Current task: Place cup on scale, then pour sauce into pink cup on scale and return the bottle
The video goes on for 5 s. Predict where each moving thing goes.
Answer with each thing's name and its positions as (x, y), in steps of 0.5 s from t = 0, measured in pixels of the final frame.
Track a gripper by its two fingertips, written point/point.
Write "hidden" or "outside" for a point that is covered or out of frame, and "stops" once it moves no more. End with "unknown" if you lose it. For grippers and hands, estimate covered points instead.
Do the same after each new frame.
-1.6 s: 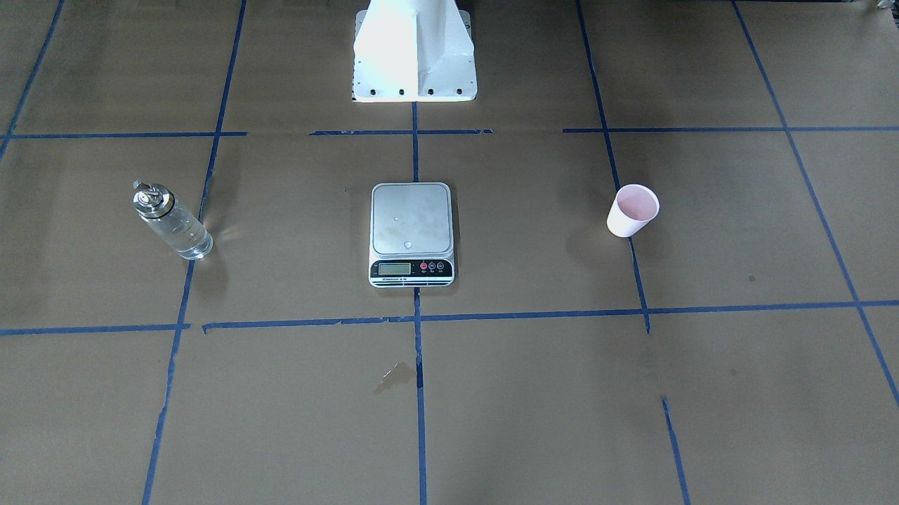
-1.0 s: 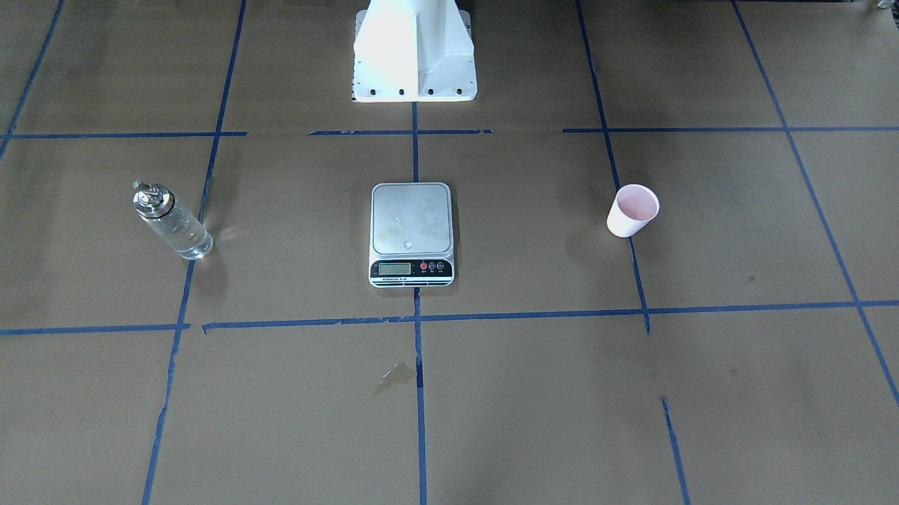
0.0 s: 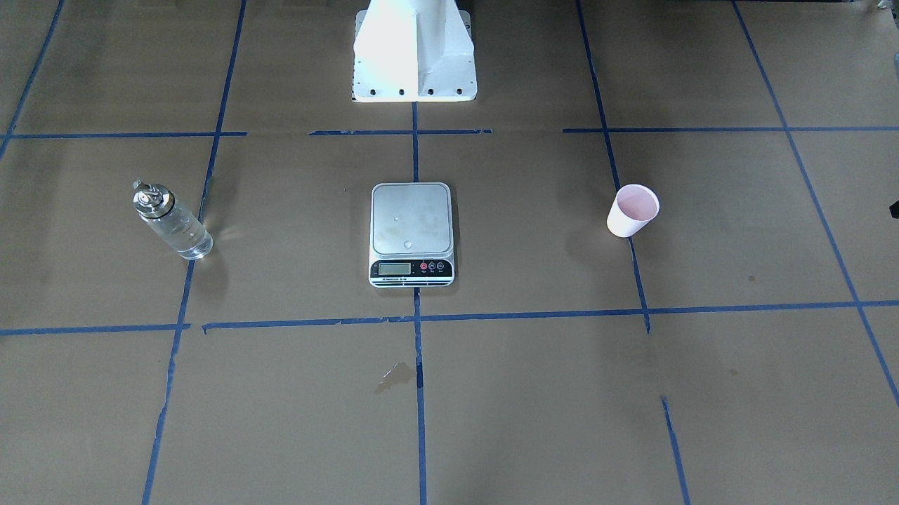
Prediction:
pink cup: (632, 210) (632, 210) (632, 210) (632, 210) (632, 210) (632, 210) (618, 207) (519, 199) (447, 195) (412, 195) (412, 197)
robot's left gripper: outside/(890, 216) (854, 229)/(802, 212) (767, 216)/(720, 206) (696, 212)/(652, 209) (679, 209)/(637, 206) (662, 210)/(638, 208) (642, 209)/(641, 209) (552, 200)/(551, 200) (438, 188)/(437, 188) (429, 187)/(428, 187) (431, 188)/(429, 188)

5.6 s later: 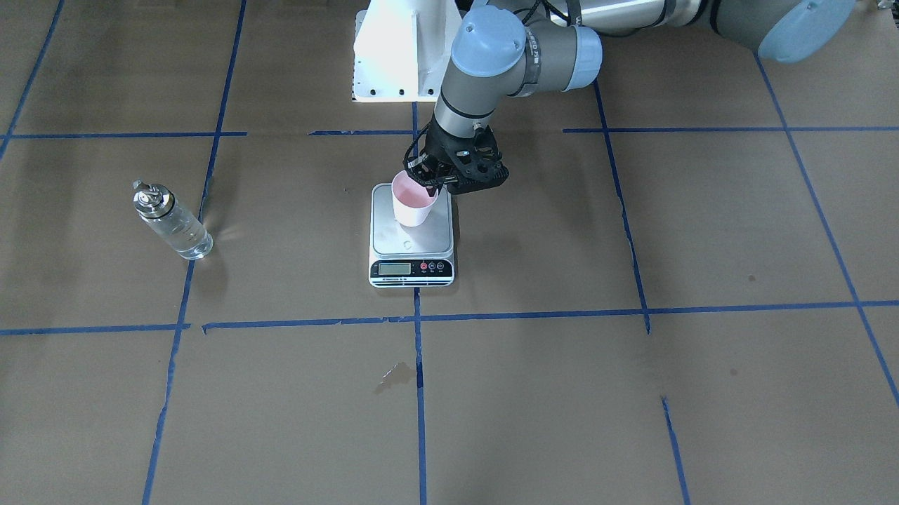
robot's left gripper: (430, 190)/(428, 191) (429, 193)/(421, 194) (434, 178)/(408, 179) (457, 183)/(426, 185) (518, 204)/(485, 203) (614, 232)/(578, 228) (685, 236)/(646, 231) (708, 238)/(668, 233) (722, 232)/(681, 226) stops
robot's right gripper: outside outside outside (73, 161)/(16, 183) (144, 148)/(93, 166) (198, 166)/(148, 175) (181, 191)/(128, 195) (190, 195)/(136, 198) (195, 202)/(141, 205) (200, 206)/(146, 208) (212, 211)/(158, 215)

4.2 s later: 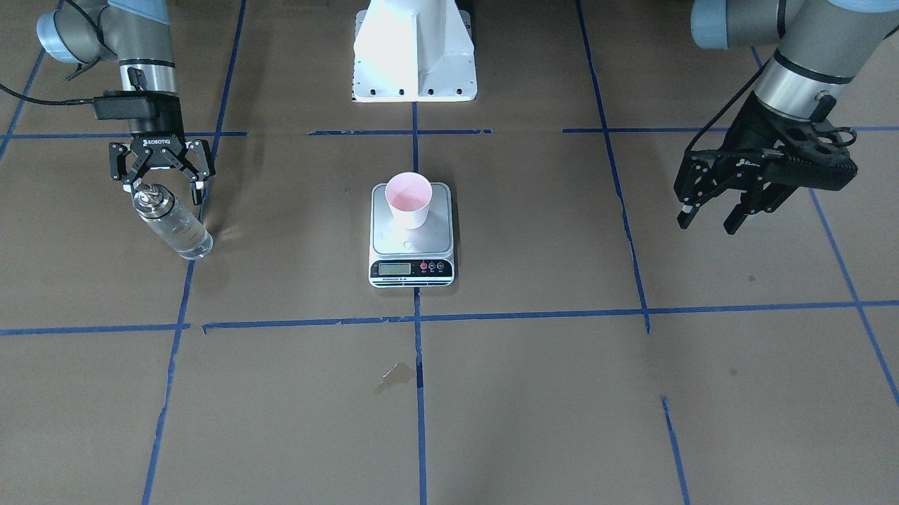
clear glass bottle with metal spout: (174, 222) (174, 222) (174, 222) (174, 222) (174, 222) (174, 222) (174, 222) (183, 222) (218, 215) (269, 205) (283, 197)
robot's left gripper: (724, 231)/(681, 225) (725, 230)/(681, 223) (725, 229)/(680, 222) (724, 228)/(679, 222) (724, 229)/(679, 222) (723, 229)/(679, 222) (723, 229)/(678, 222) (723, 228)/(678, 221) (724, 227)/(679, 221) (738, 228)/(692, 222) (772, 234)/(724, 227)
robot's right gripper: (197, 204)/(143, 207) (210, 208)/(156, 212) (211, 214)/(157, 218) (210, 218)/(157, 223) (213, 224)/(159, 229) (210, 230)/(156, 234) (202, 236)/(154, 239) (200, 239)/(159, 243) (242, 234)/(200, 239) (291, 223)/(249, 226) (327, 202)/(292, 200)

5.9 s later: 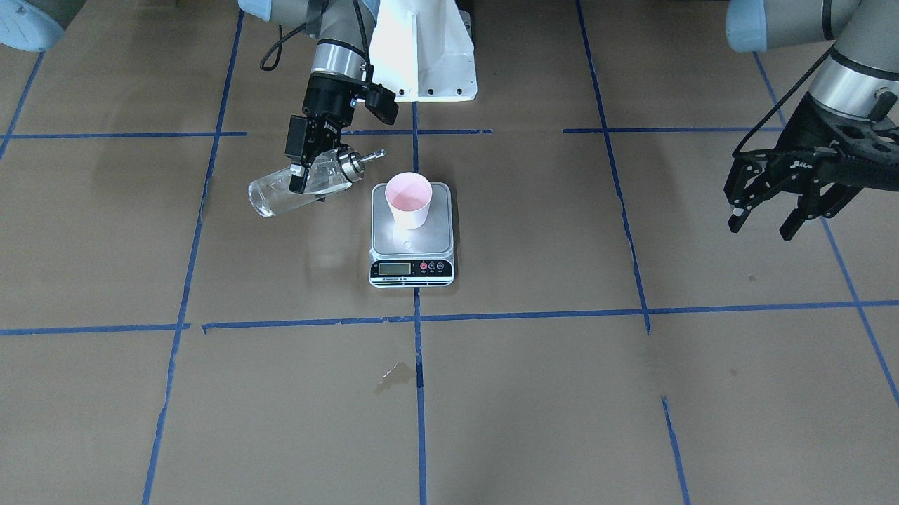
clear glass bottle with metal spout: (308, 182) (310, 195) (312, 200) (314, 202) (313, 201) (311, 200) (311, 199) (312, 198) (297, 198) (252, 200) (206, 201)
robot's right gripper: (317, 199)/(298, 192) (315, 211)/(303, 204) (316, 218)/(310, 210) (316, 219)/(317, 209) (310, 218)/(316, 209) (308, 217)/(316, 208) (306, 217)/(313, 207) (314, 216)/(300, 204) (339, 214)/(302, 209) (282, 208)/(241, 205) (217, 213)/(180, 210)

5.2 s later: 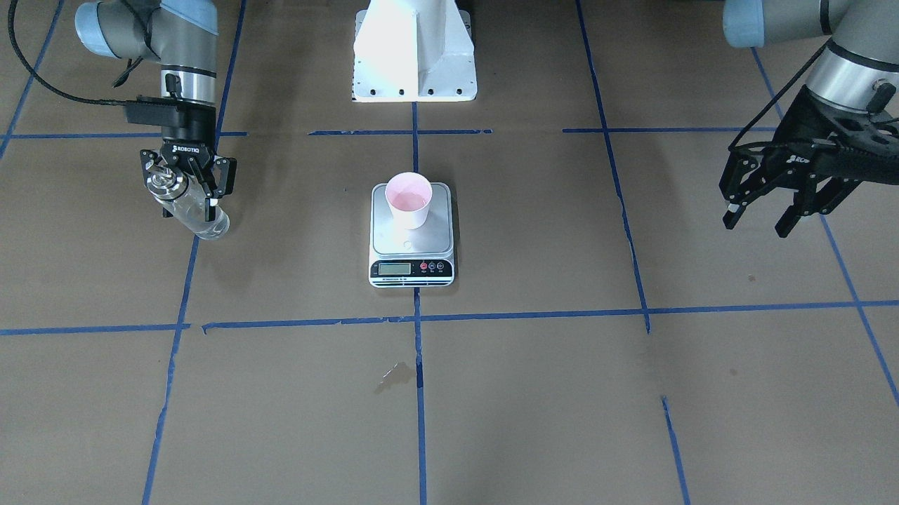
robot's left gripper: (776, 234)/(727, 226) (777, 234)/(728, 226) (777, 234)/(728, 225) (777, 233)/(728, 225) (778, 233)/(730, 225) (782, 233)/(733, 225) (784, 232)/(735, 224) (784, 239)/(737, 231) (814, 255)/(770, 240) outside/(856, 245) outside
robot's right gripper: (209, 220)/(172, 216) (206, 224)/(169, 220) (205, 225)/(169, 221) (206, 225)/(169, 221) (214, 220)/(163, 214) (230, 205)/(179, 201) (222, 171)/(171, 170) (185, 158)/(132, 155) (126, 171)/(67, 171) (25, 205)/outside outside

